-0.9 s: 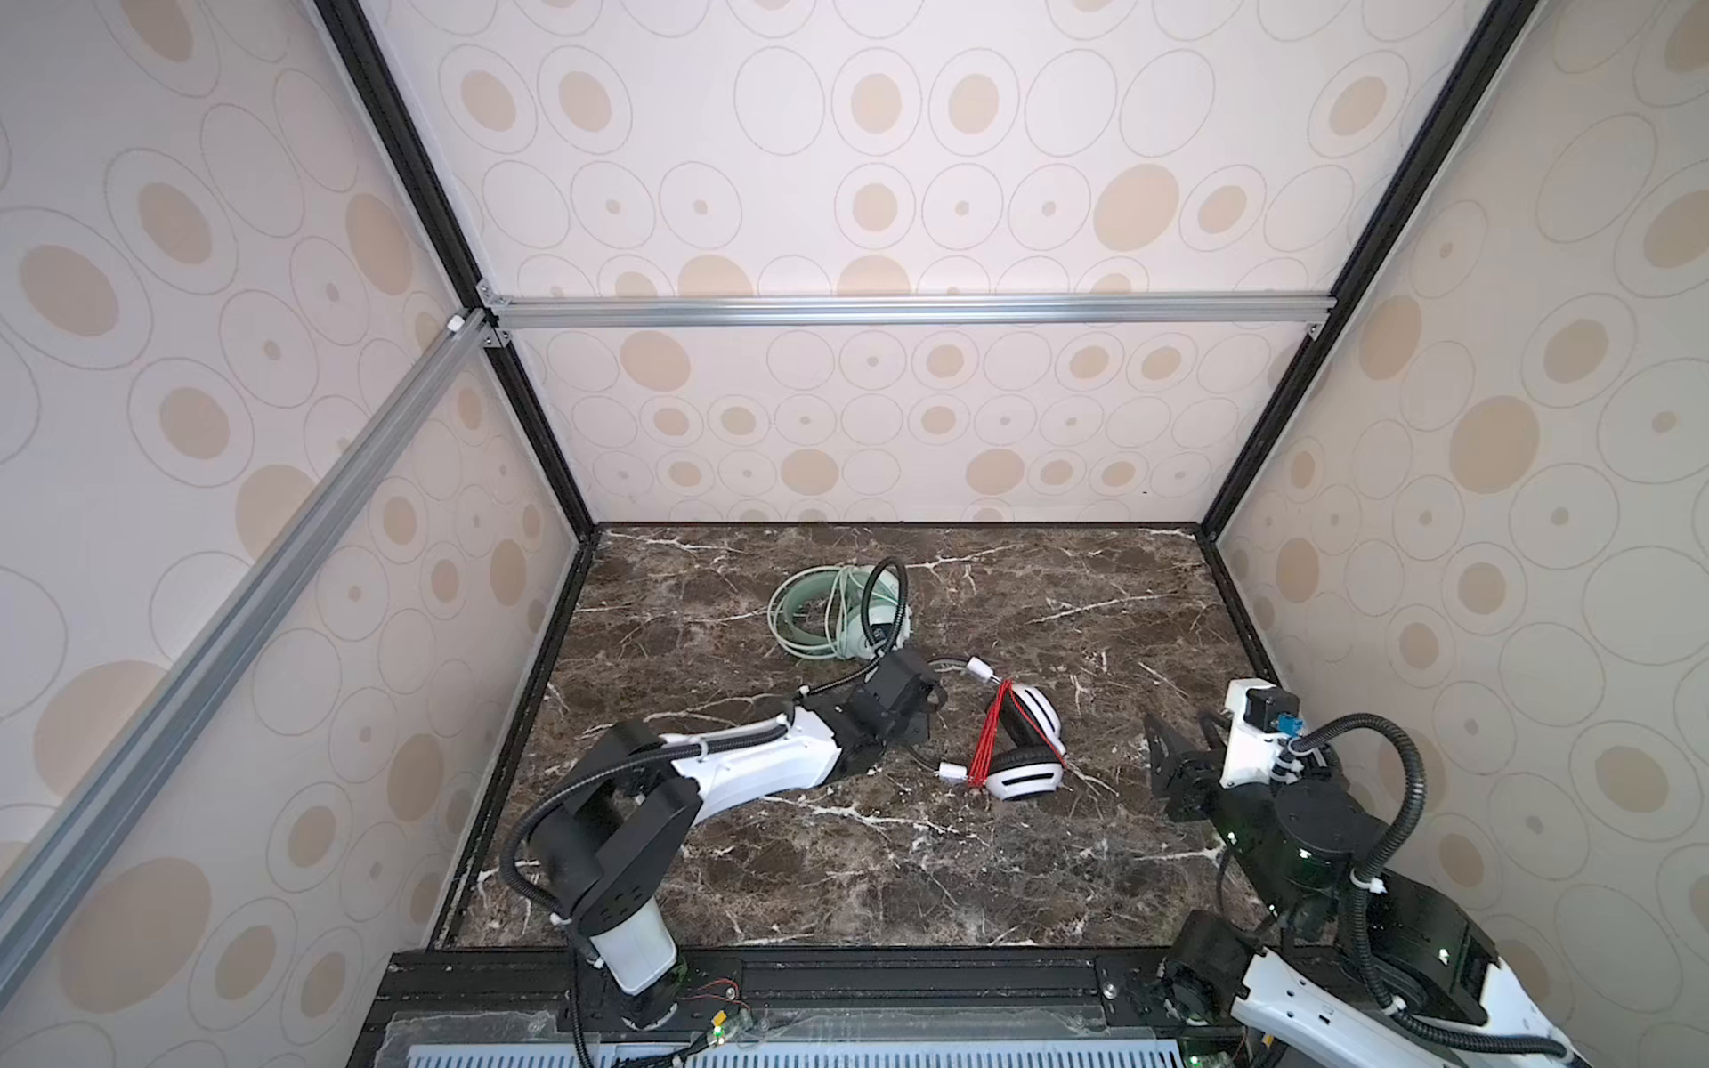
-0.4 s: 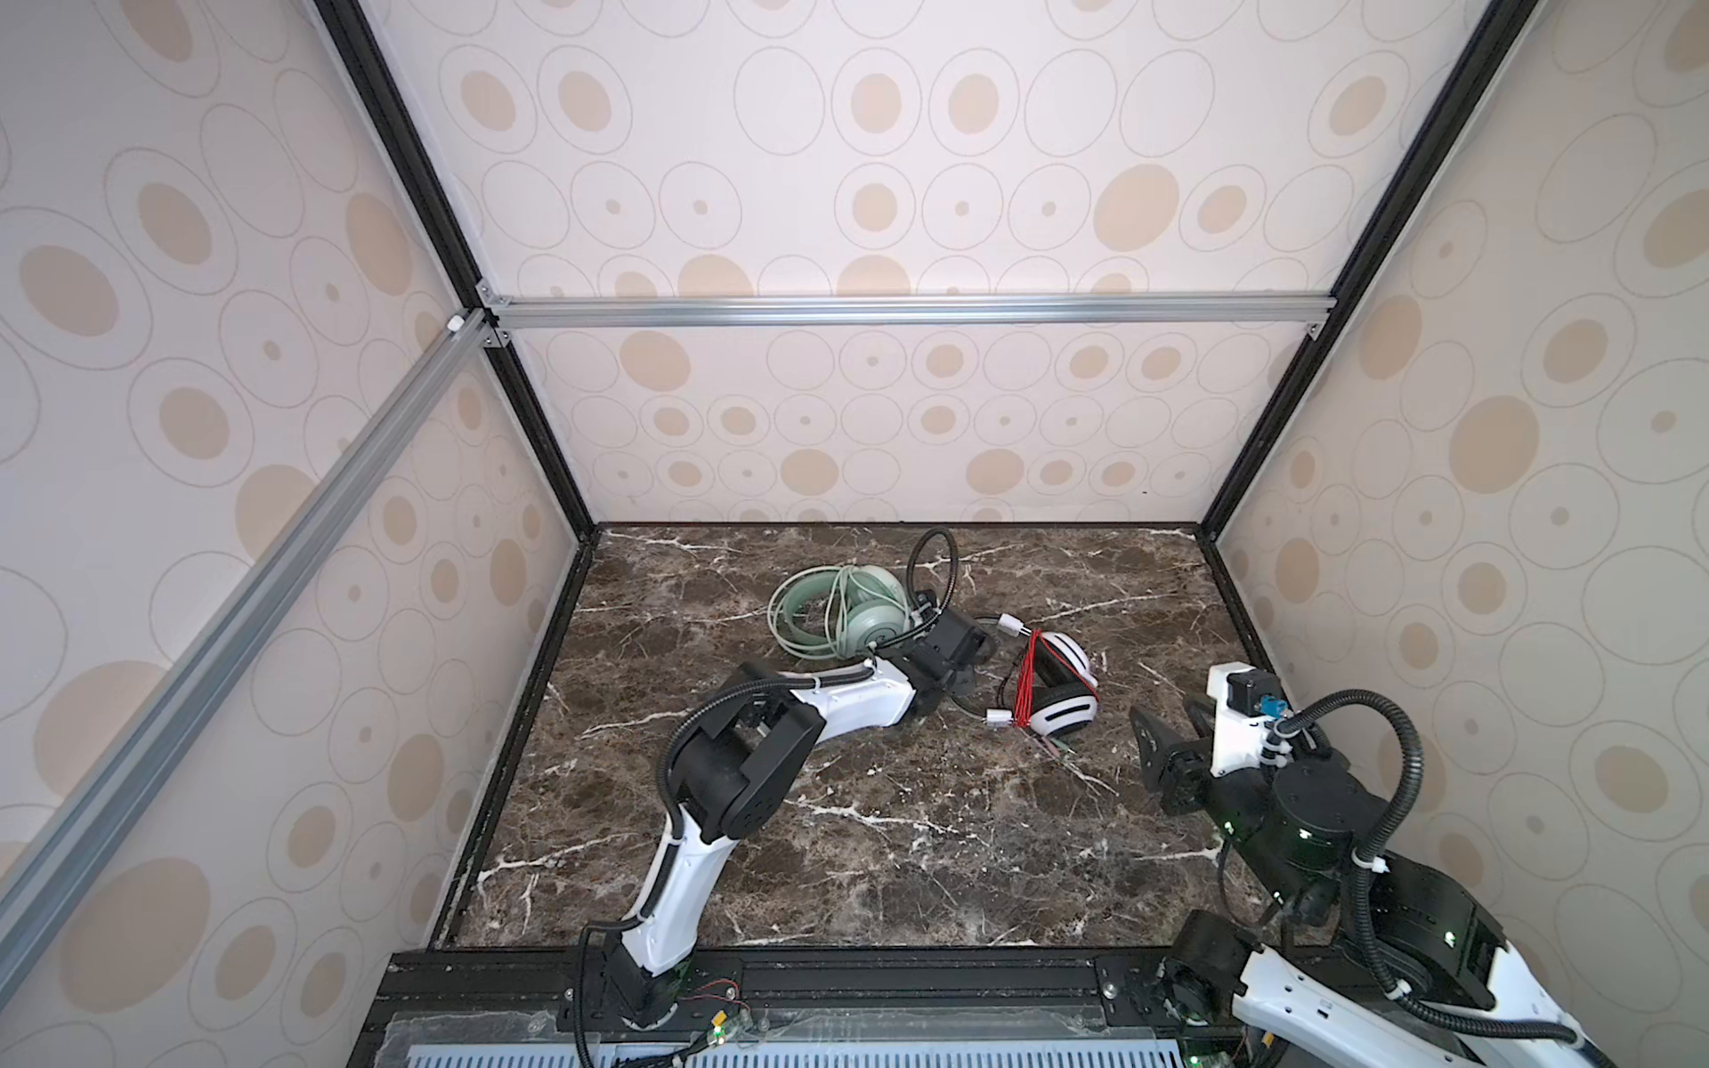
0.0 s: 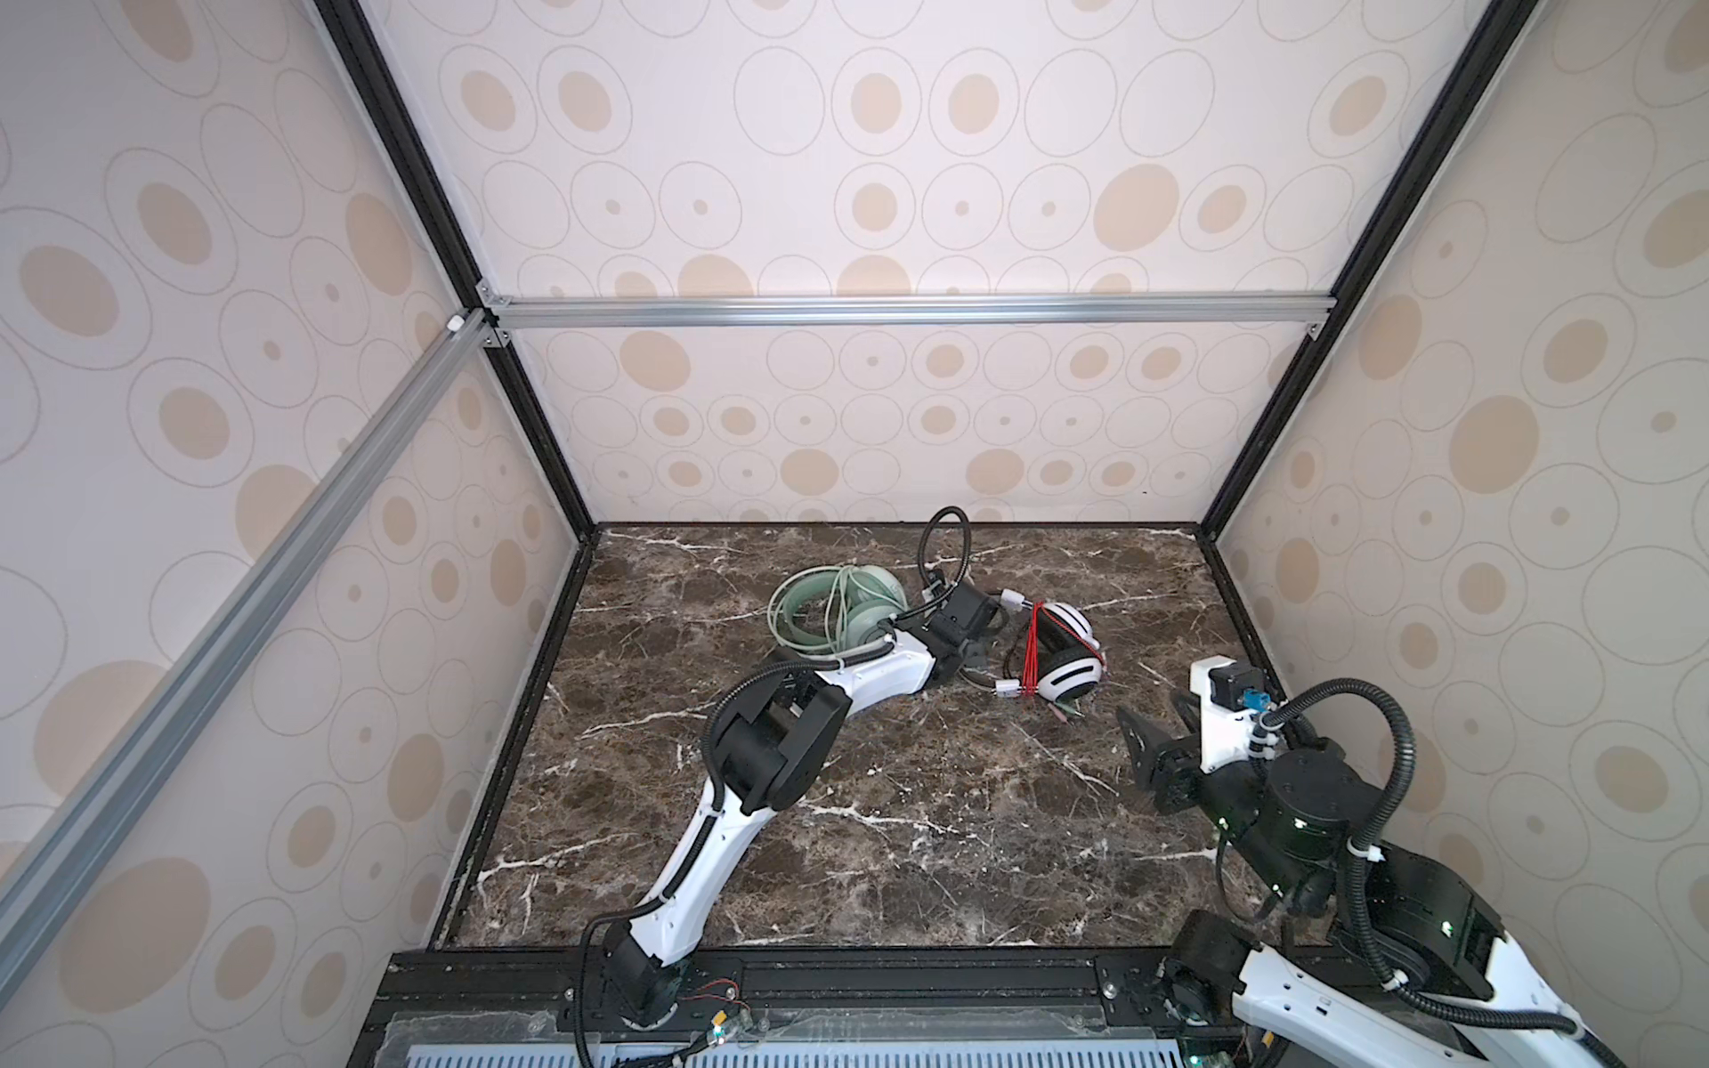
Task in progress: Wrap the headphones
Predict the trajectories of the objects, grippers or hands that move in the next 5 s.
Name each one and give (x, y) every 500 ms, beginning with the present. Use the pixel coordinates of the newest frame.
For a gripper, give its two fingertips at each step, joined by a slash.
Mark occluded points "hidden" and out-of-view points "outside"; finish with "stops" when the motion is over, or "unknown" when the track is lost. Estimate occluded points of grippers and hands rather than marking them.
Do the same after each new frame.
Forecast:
left gripper: (969, 643)/(959, 657) (975, 635)/(964, 654) (991, 614)/(972, 657) (1007, 598)/(988, 639) (1021, 591)/(1003, 632) (984, 624)/(970, 667) (853, 686)/(851, 731) (719, 739)/(770, 764) (634, 745)/(748, 740) (629, 716)/(730, 708) (623, 696)/(719, 690)
right gripper: (1119, 710)/(1178, 697) (1108, 708)/(1170, 694) (1100, 708)/(1164, 694) (1103, 708)/(1166, 699) (1105, 707)/(1166, 703) (1102, 706)/(1162, 708) (1101, 719)/(1153, 716) (1097, 718)/(1146, 712) (1096, 701)/(1145, 694) (1094, 688)/(1139, 679) (1067, 681)/(1113, 668)

